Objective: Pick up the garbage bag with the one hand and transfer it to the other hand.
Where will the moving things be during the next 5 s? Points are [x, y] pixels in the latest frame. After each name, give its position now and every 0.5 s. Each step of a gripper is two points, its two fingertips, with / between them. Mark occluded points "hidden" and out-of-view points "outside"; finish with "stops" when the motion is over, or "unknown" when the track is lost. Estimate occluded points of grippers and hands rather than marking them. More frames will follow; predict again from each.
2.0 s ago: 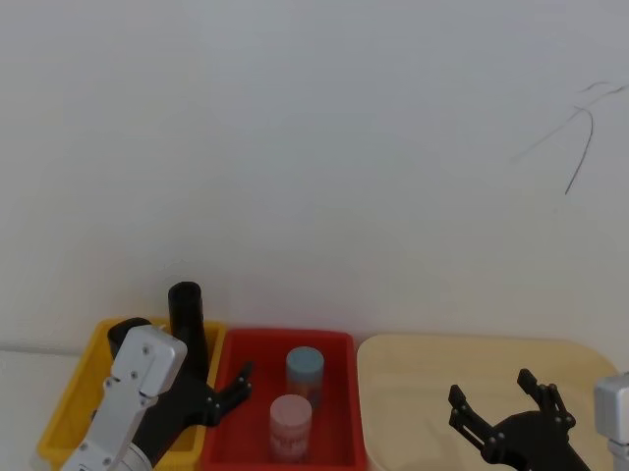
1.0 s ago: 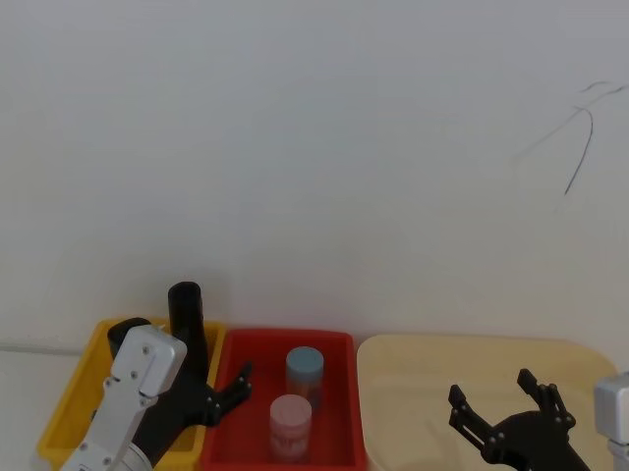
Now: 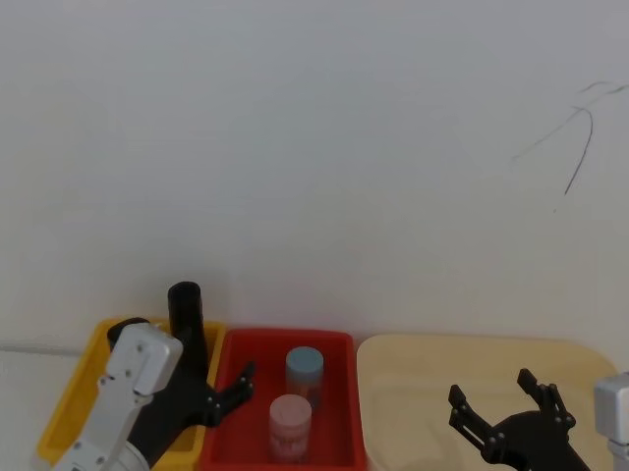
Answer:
robot's left gripper: [190, 332]/[251, 366] [156, 342]/[216, 376] [121, 346]/[179, 378] [102, 345]/[159, 377] [96, 346]/[152, 374] [88, 341]/[145, 364] [86, 338]/[143, 359] [106, 345]/[161, 367] [118, 347]/[171, 369] [132, 349]/[169, 364] [141, 348]/[165, 358]

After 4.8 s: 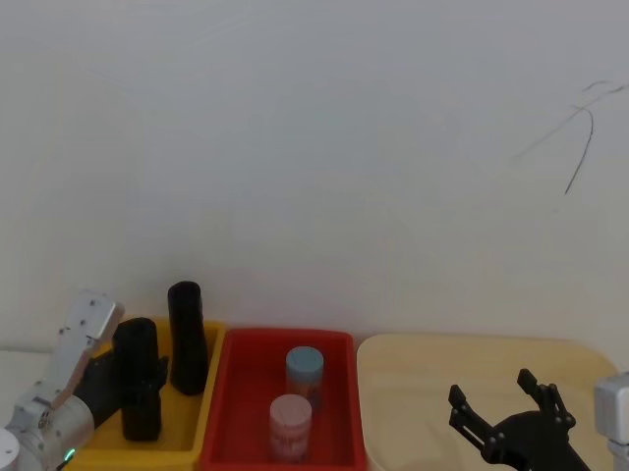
black garbage bag roll: [139, 380] [146, 363] [167, 326] [200, 306] [245, 313] [270, 317] [280, 319] [294, 332] [312, 350] [318, 362] [319, 369]
robot's left gripper: [138, 351]/[164, 361] [150, 333]/[172, 343] [165, 286]/[188, 295] [206, 274]/[227, 283] [255, 285]/[276, 294] [277, 287]/[298, 296] [284, 287]/[304, 296] [302, 299]/[321, 311] [327, 316]/[345, 331] [337, 330]/[353, 347] [340, 341]/[357, 360]
robot's right gripper: [453, 389]/[518, 372] [453, 389]/[518, 372] [453, 389]/[518, 372] [453, 389]/[518, 372] [453, 389]/[518, 372] [441, 388]/[505, 368] [396, 397]/[453, 368] [332, 409]/[381, 369] [291, 420]/[337, 373] [278, 421]/[324, 373] [273, 419]/[319, 371]

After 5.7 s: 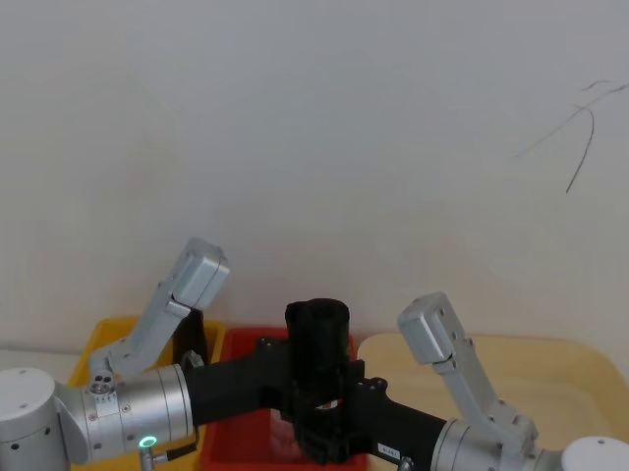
black garbage bag roll: [320, 379] [322, 378] [337, 369] [382, 346] [423, 337] [433, 418] [410, 426] stops
robot's left gripper: [342, 345]/[361, 368] [335, 337]/[370, 380] [320, 328]/[357, 372] [277, 307]/[314, 344] [227, 291]/[266, 320] [177, 287]/[222, 310] [153, 288]/[202, 309] [147, 290]/[195, 310] [137, 304]/[189, 321] [137, 310]/[190, 327] [137, 312]/[191, 329]
robot's right gripper: [281, 405]/[305, 380] [284, 404]/[306, 381] [300, 393]/[322, 371] [344, 367]/[367, 349] [394, 352]/[419, 337] [413, 356]/[447, 337] [412, 363]/[464, 335] [407, 358]/[459, 331] [379, 344]/[433, 316] [341, 372]/[392, 335] [312, 407]/[356, 362]

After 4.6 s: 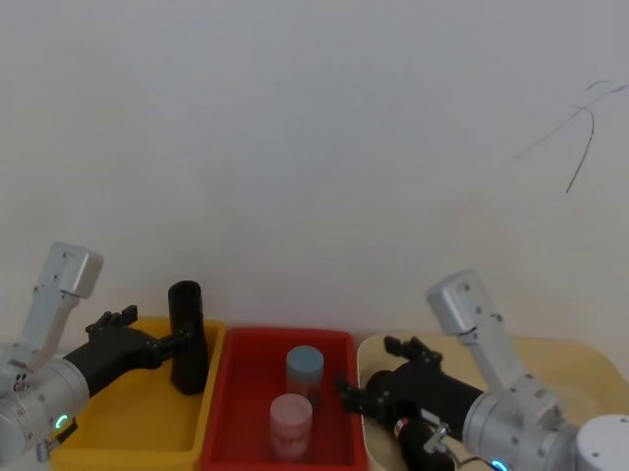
pink-lidded jar: [291, 428] [291, 428] [291, 428] [291, 428] [291, 428] [291, 428] [291, 428] [300, 394] [309, 360] [318, 326] [381, 364]
robot's right gripper: [334, 381]/[383, 343] [308, 411]/[351, 364] [292, 414]/[331, 365] [285, 418]/[321, 370] [278, 422]/[314, 376] [269, 430]/[304, 385] [267, 437]/[300, 394] [270, 432]/[293, 403] [271, 403]/[297, 375] [300, 321]/[330, 297] [377, 317]/[410, 295]

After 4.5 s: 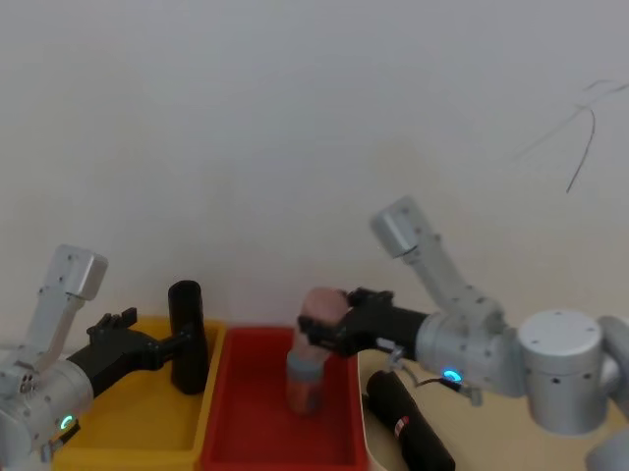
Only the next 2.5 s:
black garbage bag roll: [410, 426] [406, 427] [402, 428] [400, 429] stops
pink-lidded jar: [318, 326] [381, 364] [443, 402] [491, 415] [529, 411] [527, 412]
robot's left gripper: [136, 313]/[191, 329] [136, 313]/[191, 329] [136, 313]/[191, 329] [136, 313]/[191, 329] [159, 308]/[211, 327] [214, 308]/[261, 332]
robot's right gripper: [300, 321]/[330, 297] [377, 317]/[410, 295] [433, 347]/[470, 328] [445, 361]/[498, 336] [442, 346]/[497, 321] [419, 318]/[480, 293]

